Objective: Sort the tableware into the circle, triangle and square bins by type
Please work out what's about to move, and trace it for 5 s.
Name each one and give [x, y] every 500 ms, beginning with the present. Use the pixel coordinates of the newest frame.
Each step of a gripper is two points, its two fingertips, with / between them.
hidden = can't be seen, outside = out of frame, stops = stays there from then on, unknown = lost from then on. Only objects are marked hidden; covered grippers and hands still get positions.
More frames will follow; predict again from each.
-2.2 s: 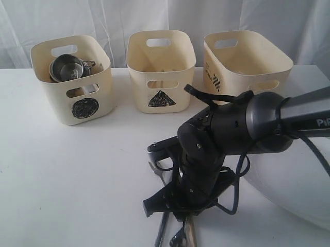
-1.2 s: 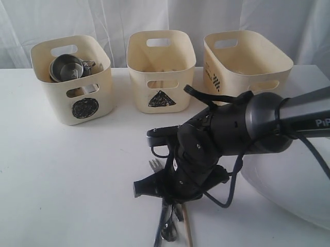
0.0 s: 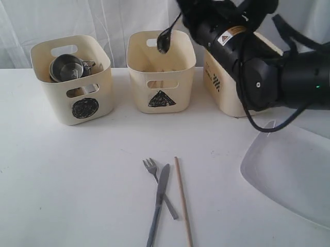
metal spoon: [177, 20] [169, 22] hidden hidden hidden hidden hidden hidden hidden hidden hidden
wooden chopstick: [184, 203] [184, 203] [184, 203] [184, 203] [184, 203] [184, 203] [185, 204] [205, 204] [224, 197] [218, 156] [200, 92]
robot's right gripper: [178, 1]/[180, 3] [159, 4]/[161, 5] [154, 33]/[166, 36] [193, 75]/[193, 75] [201, 193]/[201, 193] [161, 172]/[177, 173] [174, 184]/[189, 180] [179, 188]/[193, 183] [209, 173]/[212, 171] [201, 158]/[203, 157] [174, 103]/[177, 102]

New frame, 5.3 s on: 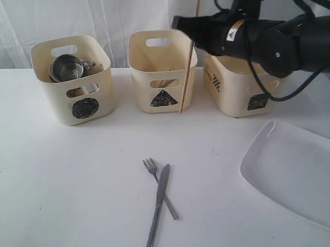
wooden chopstick: [190, 55] [186, 54] [181, 54] [174, 56] [162, 62] [157, 64] stops
metal table knife: [158, 207] [158, 207] [158, 207] [158, 207] [158, 207] [158, 207] [158, 207] [164, 207] [175, 208] [184, 208] [180, 202]
metal fork: [160, 189] [160, 189] [160, 189] [160, 189] [160, 189] [160, 189] [160, 189] [162, 187] [164, 184] [167, 181] [166, 181]
robot's right gripper: [189, 31]/[192, 32] outside outside/[188, 1] [203, 6]/[215, 7] [224, 51]/[224, 51] [182, 129]/[182, 129] [135, 209]/[136, 209] [141, 213]/[147, 210] [147, 227]/[165, 220] [176, 195]/[187, 190] [169, 189]/[175, 188]

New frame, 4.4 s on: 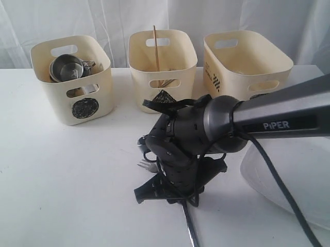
metal table knife: [185, 208] [181, 204] [172, 194] [153, 148] [177, 140] [185, 140] [185, 140] [185, 140] [184, 142] [184, 145] [183, 147]
metal fork: [167, 181] [166, 181] [165, 180] [164, 180] [138, 173] [132, 172] stops
robot's right gripper: [175, 198]/[187, 193] [169, 189]/[175, 188] [160, 182]/[165, 179] [146, 138]/[152, 136] [156, 37]/[156, 37] [196, 160]/[196, 160] [183, 145]/[191, 123] [193, 145]/[202, 130] [188, 157]/[198, 143] [178, 153]/[191, 142] [179, 158]/[187, 153]

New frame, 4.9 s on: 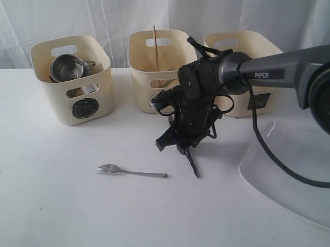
wooden chopstick: [157, 64] [157, 64] [157, 64] [157, 64] [157, 64] [157, 64] [159, 75] hidden hidden [159, 78] [159, 78]
metal table knife: [184, 147] [181, 148] [180, 151] [167, 133] [150, 45] [156, 35] [148, 51] [151, 64] [152, 70] [152, 74] [152, 74]
robot's right gripper: [180, 156]/[191, 149] [179, 157]/[183, 155] [178, 154]/[182, 152] [166, 139]/[171, 137] [136, 38]/[142, 38] [151, 25]/[156, 24] [147, 36]/[161, 34] [138, 116]/[138, 116] [125, 186]/[129, 164] [109, 173]/[117, 154] [110, 179]/[117, 164]

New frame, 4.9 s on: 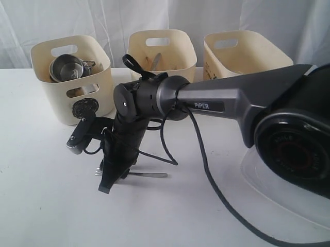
metal fork: [131, 173] [131, 173] [131, 173] [124, 141] [136, 82] [156, 20] hidden hidden hidden hidden hidden
robot's right gripper: [109, 178]/[116, 163] [109, 175]/[115, 162] [110, 174]/[115, 163] [107, 162]/[112, 150] [111, 41]/[122, 34] outside [153, 17]/[168, 16] [234, 81]/[234, 81] outside outside outside

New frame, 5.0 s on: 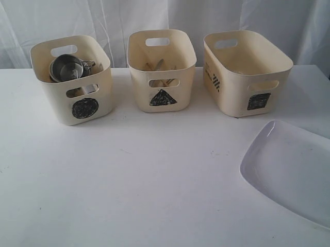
white square plate: [302, 173] [299, 174] [292, 177] [280, 181] [276, 186] [269, 187] [260, 177] [261, 168] [266, 131] [278, 47] [268, 23]
robot's right gripper: outside outside [324, 165]/outside [324, 169]/outside [314, 165]/[317, 165] [310, 155]/[311, 156] [300, 132]/[301, 133] [304, 118]/[306, 119] [310, 90]/[312, 91] outside outside

